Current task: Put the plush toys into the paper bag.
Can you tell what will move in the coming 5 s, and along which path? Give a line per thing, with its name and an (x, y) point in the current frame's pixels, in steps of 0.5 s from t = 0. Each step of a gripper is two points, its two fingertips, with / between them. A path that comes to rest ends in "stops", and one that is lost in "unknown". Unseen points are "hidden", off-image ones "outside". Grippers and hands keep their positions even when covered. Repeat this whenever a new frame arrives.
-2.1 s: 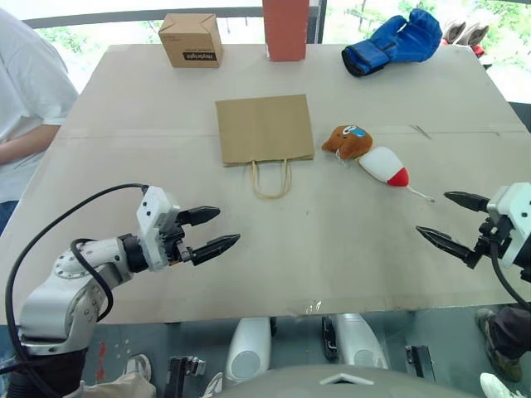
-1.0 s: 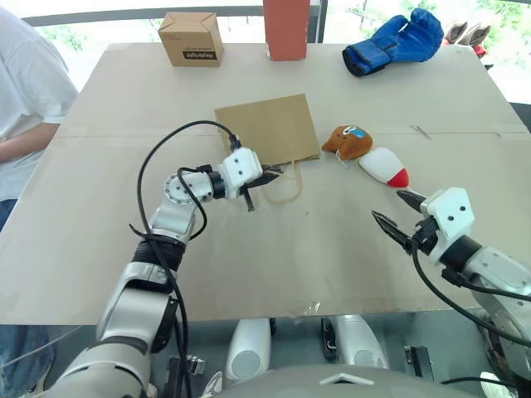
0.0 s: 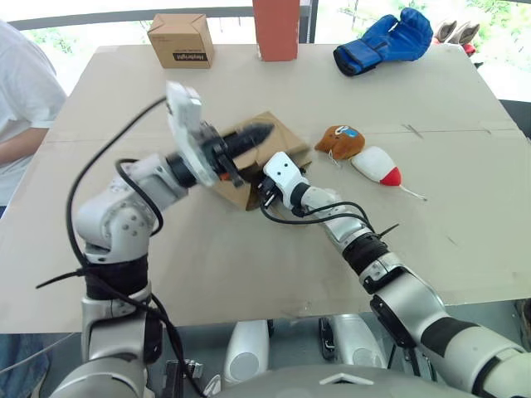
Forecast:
brown paper bag: (259, 161) (243, 158) (240, 165) (238, 164) (235, 160) (234, 159) (234, 163) (237, 192) (230, 197) (236, 190) (239, 184)
brown plush toy: (342, 142) (339, 142) (341, 142) (340, 141) (335, 138) (314, 133) (273, 162) (267, 171) hidden (260, 190) (273, 192)
left gripper: (272, 124)/(274, 128) (231, 56)/(233, 60) (242, 101)/(244, 103) (244, 111)/(246, 113) (241, 103)/(242, 106) (245, 97)/(246, 99) (263, 95)/(264, 98) (270, 112)/(271, 114) (290, 103)/(292, 106) (291, 111)/(292, 113) (263, 123)/(265, 127)
right gripper: (259, 170)/(254, 176) (256, 172)/(252, 177) (268, 172)/(263, 177) (306, 146)/(293, 164) (337, 124)/(325, 144) (317, 127)/(312, 141) (276, 153)/(271, 168) (267, 162)/(263, 175) (254, 171)/(250, 183) (252, 179)/(248, 196) (273, 175)/(265, 210)

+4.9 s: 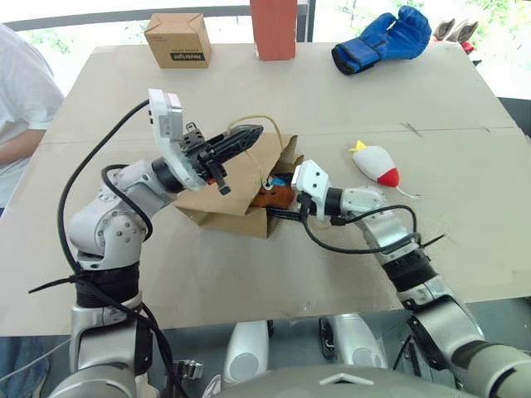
brown paper bag: (240, 185) (234, 180) (256, 177) (256, 169) (257, 164) (254, 159) (254, 158) (257, 158) (255, 158) (258, 158) (260, 158)
brown plush toy: (273, 192) (275, 189) (261, 188) (261, 180) (259, 169) (253, 158) (253, 154) (257, 154) (255, 155) (261, 157) hidden
white and red plush toy: (374, 164) (374, 164) (374, 164) (378, 165) (382, 149) (382, 129) (350, 82) (289, 70) (273, 81) (285, 137) (285, 145)
left gripper: (261, 125)/(263, 129) (270, 116)/(272, 119) (271, 123)/(273, 126) (261, 120)/(262, 124) (244, 100)/(247, 104) (221, 82)/(225, 86) (215, 75)/(220, 79) (221, 76)/(225, 80) (220, 76)/(224, 80) (218, 76)/(222, 80) (218, 80)/(222, 84)
right gripper: (271, 175)/(264, 211) (280, 173)/(270, 205) (262, 175)/(252, 209) (297, 152)/(278, 193) (351, 135)/(336, 160) (375, 126)/(368, 138) (354, 82)/(351, 93) (295, 61)/(291, 79) (284, 74)/(276, 90) (297, 121)/(294, 139) (323, 99)/(309, 131)

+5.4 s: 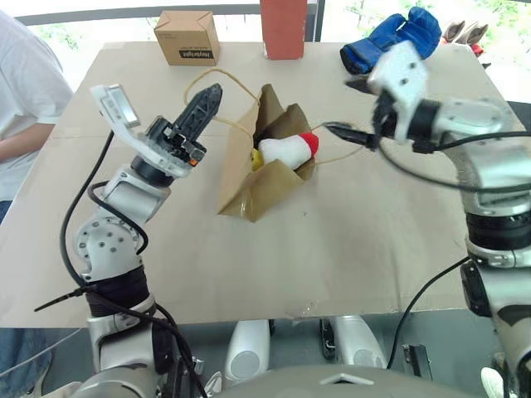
brown paper bag: (262, 158) (269, 144) (282, 125) (292, 116) (292, 122) (293, 128) (288, 132) (269, 127) (274, 123) (291, 134) (301, 149)
white and red plush toy: (285, 151) (280, 147) (280, 143) (280, 139) (278, 136) (276, 132) (273, 132) (238, 132) (239, 126) (262, 124) (279, 133)
left gripper: (217, 84)/(222, 88) (219, 86)/(223, 90) (220, 89)/(224, 93) (227, 85)/(231, 88) (229, 89)/(234, 91) (230, 92)/(237, 93) (223, 148)/(240, 161) (228, 158)/(257, 172) (235, 151)/(270, 151) (243, 149)/(265, 153) (240, 158)/(256, 168)
right gripper: (344, 82)/(322, 124) (356, 88)/(336, 108) (342, 75)/(331, 85) (339, 63)/(333, 68) (350, 82)/(338, 88) (361, 100)/(343, 108) (322, 131)/(316, 140) (275, 150)/(272, 157) (273, 154)/(270, 159) (309, 162)/(299, 175) (360, 169)/(340, 194)

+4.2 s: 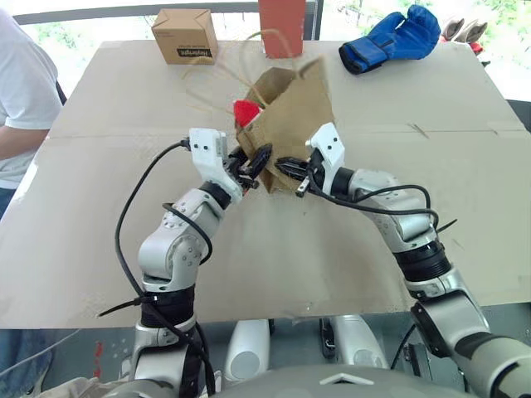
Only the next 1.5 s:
brown paper bag: (285, 125) (295, 140) (304, 155) (314, 167)
white and red plush toy: (251, 119) (269, 128) (286, 137) (302, 143)
left gripper: (246, 144)/(270, 144) (242, 153)/(261, 159) (238, 161)/(252, 174) (212, 186)/(225, 199)
right gripper: (278, 158)/(275, 163) (329, 165)/(316, 183) (380, 172)/(356, 202) (445, 190)/(412, 228)

